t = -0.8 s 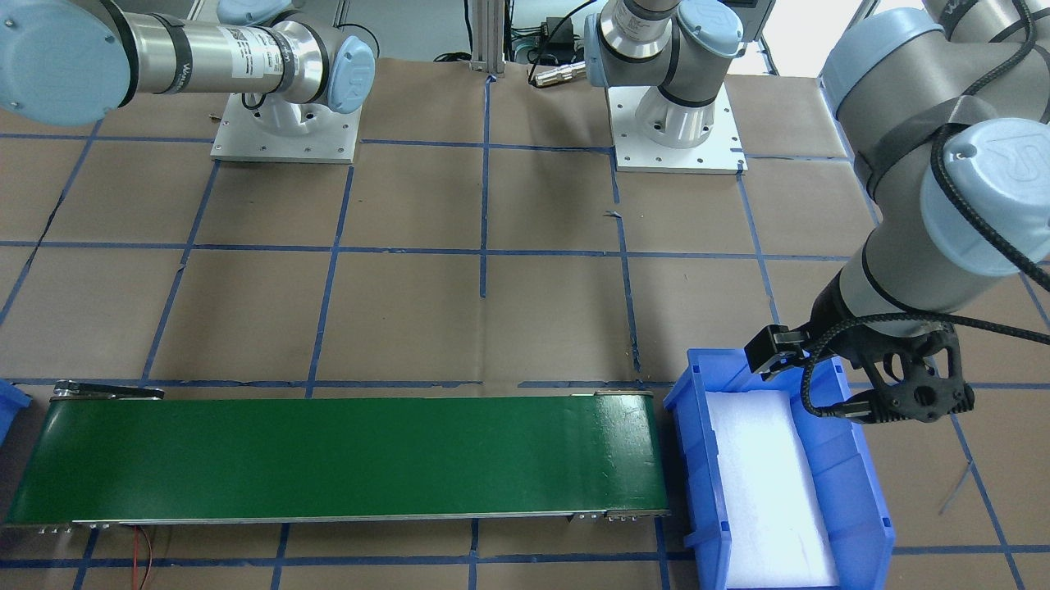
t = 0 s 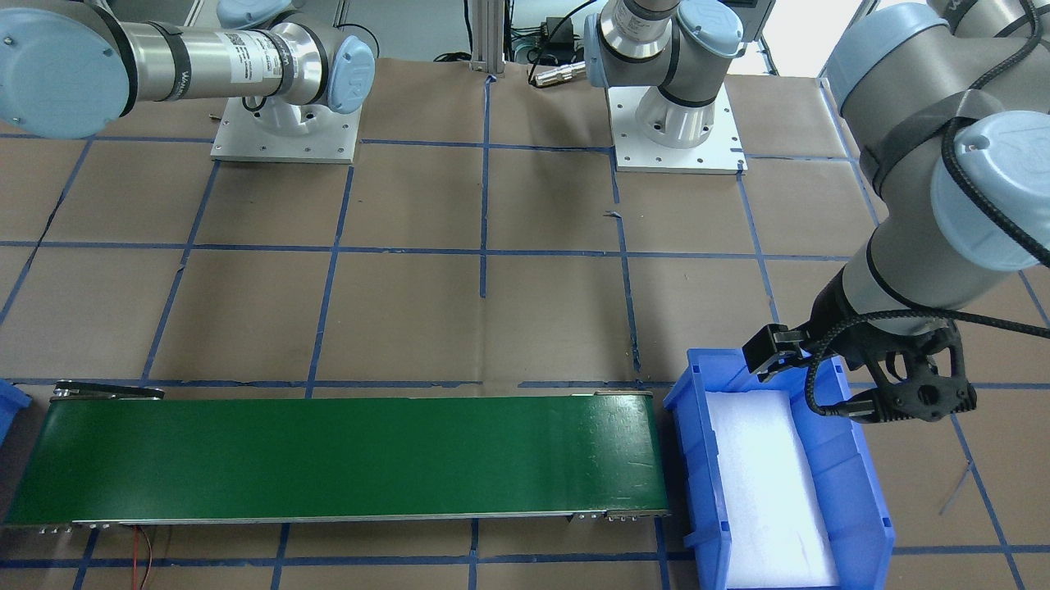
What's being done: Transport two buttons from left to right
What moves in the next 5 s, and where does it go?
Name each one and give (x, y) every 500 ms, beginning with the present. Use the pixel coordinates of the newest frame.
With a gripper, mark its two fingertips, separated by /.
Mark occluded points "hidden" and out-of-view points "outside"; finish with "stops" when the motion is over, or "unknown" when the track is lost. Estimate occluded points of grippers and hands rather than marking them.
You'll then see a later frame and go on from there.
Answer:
robot's right gripper: outside outside outside outside outside outside outside outside (105, 507)/outside (246, 391)/(158, 415) (283, 273)/(207, 285)

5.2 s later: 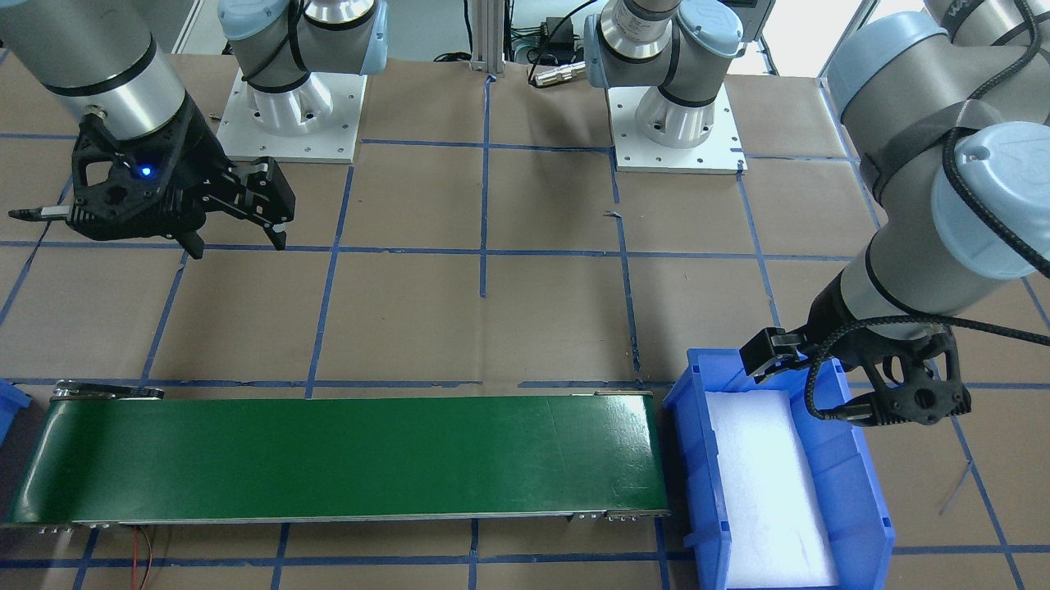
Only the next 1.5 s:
robot's right gripper: (281, 243)/(206, 252) (272, 209)/(194, 215) (259, 206)/(179, 209) (258, 201)/(176, 204)

